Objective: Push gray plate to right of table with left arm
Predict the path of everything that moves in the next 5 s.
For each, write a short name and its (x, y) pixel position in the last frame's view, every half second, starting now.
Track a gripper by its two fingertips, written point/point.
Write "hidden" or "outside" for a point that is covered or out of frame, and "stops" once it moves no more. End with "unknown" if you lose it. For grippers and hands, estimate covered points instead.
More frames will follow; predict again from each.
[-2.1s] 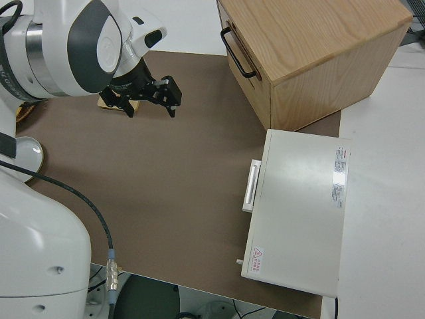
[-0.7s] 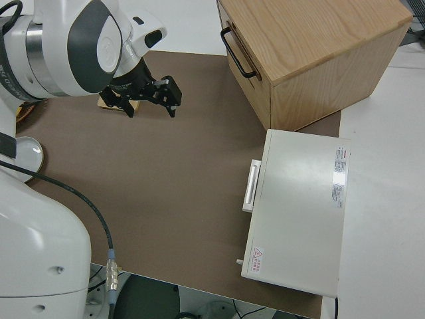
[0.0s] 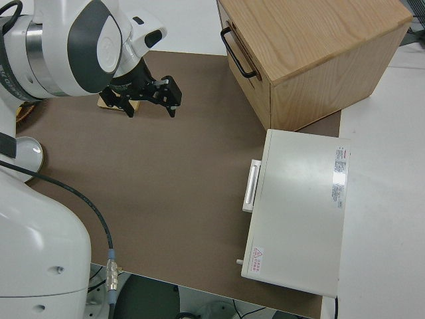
gray plate: (21, 160) (21, 160) (21, 160) (22, 161) (22, 161) (31, 162) (43, 163) (54, 164) (75, 168) (98, 173) (122, 178)
left gripper: outside (5, 160)/(2, 162) (5, 160)/(2, 162) (6, 161)/(3, 162) (6, 161)/(3, 162) (15, 162)/(11, 163) (26, 164)/(23, 165) (37, 165)/(34, 167) (57, 171)/(54, 173) (79, 178)/(76, 180) (101, 185)/(98, 187)

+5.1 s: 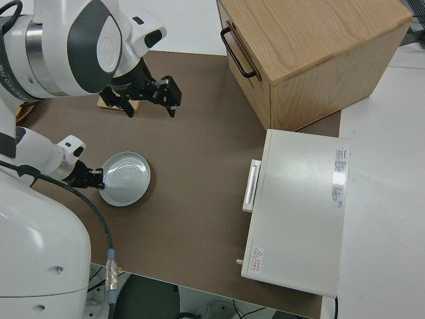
gray plate: (125, 179) (133, 181) (141, 184) (146, 185) stops
left gripper: (104, 186)/(101, 188) (112, 189)/(109, 191) (121, 193)/(116, 195) (123, 191)/(114, 193) (112, 180)/(91, 183) (98, 169)/(70, 171) (78, 156)/(50, 157) (49, 143)/(21, 142) outside outside outside

